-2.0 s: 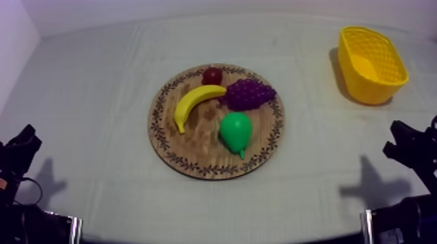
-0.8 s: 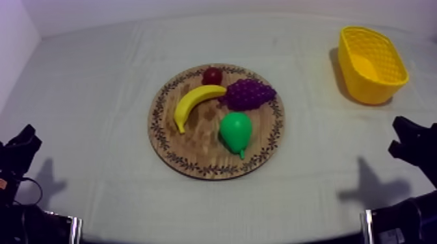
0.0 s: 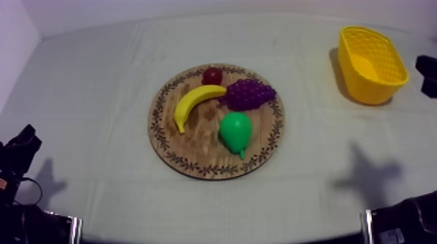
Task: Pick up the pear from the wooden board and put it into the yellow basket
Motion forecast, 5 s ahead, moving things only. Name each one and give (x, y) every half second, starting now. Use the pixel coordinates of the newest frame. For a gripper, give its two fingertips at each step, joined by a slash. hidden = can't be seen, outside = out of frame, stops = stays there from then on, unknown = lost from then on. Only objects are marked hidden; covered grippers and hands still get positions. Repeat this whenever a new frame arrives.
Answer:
robot's right gripper: (418, 59)/(418, 59) (380, 21)/(380, 21) (308, 35)/(308, 34) (274, 79)/(275, 79) (256, 115)/(260, 109) (242, 131)/(255, 112) (230, 129)/(252, 109) (227, 136)/(254, 111) (224, 138)/(250, 112) (223, 143)/(249, 118) (228, 142)/(249, 122)

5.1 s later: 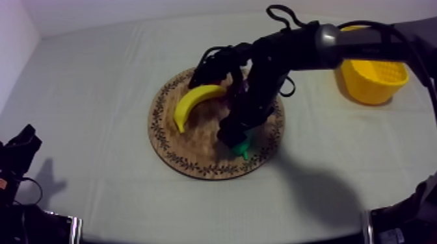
green toy pear: (239, 134) (242, 121) (300, 87) (357, 53) (383, 47) (379, 58) (374, 69) (367, 69) (359, 69) stops
robot's right gripper: (228, 143)/(249, 123) (230, 127)/(251, 108) (265, 66)/(292, 53) (338, 33)/(367, 33) (363, 47)/(390, 51) (352, 52)/(381, 56) (354, 49)/(381, 54) (372, 41)/(375, 42) (396, 39)/(396, 39) (413, 75)/(414, 76) (414, 89)/(414, 89)

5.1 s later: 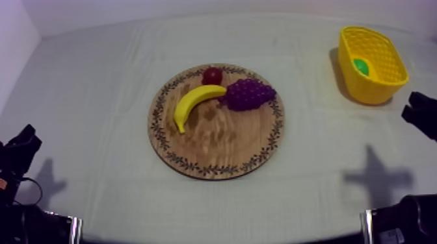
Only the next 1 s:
robot's right gripper: (412, 93)/(413, 93) (407, 116)/(407, 116) (400, 125)/(404, 125)

